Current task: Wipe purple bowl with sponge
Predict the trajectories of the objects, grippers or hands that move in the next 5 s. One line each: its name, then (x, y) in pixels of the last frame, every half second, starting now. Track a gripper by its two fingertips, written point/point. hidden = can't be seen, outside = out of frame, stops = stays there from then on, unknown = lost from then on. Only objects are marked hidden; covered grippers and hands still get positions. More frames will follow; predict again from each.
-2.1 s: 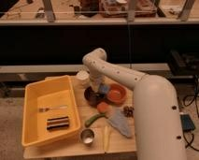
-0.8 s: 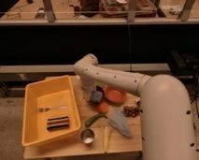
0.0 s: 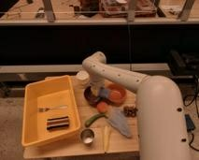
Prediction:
blue sponge: (104, 93) (97, 90) (93, 92) (98, 96) (103, 93) (101, 88) (94, 91) (94, 95) (96, 93) (99, 90) (98, 90)
robot's right gripper: (98, 93)/(98, 94) (90, 89)/(90, 90) (87, 93)/(87, 94) (92, 97)/(92, 98) (98, 94)/(98, 95) (95, 88)/(94, 89) (87, 91)/(87, 92) (89, 98)/(88, 99) (97, 98)/(97, 98) (97, 92)/(96, 92) (92, 89)/(91, 90)

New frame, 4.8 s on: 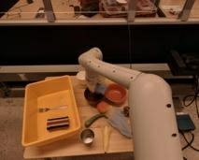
blue sponge: (100, 89) (95, 91) (97, 94) (98, 95) (96, 92) (93, 90) (96, 95) (103, 94) (102, 90) (100, 90) (101, 93)
robot's right gripper: (95, 89)/(94, 90) (87, 91)/(86, 92) (90, 95)/(89, 96) (98, 95)/(98, 96) (97, 89)/(97, 90) (87, 90)/(87, 91) (88, 96)/(88, 97) (99, 96)/(98, 97) (97, 89)/(97, 90) (89, 90)/(88, 91) (86, 97)/(85, 98)

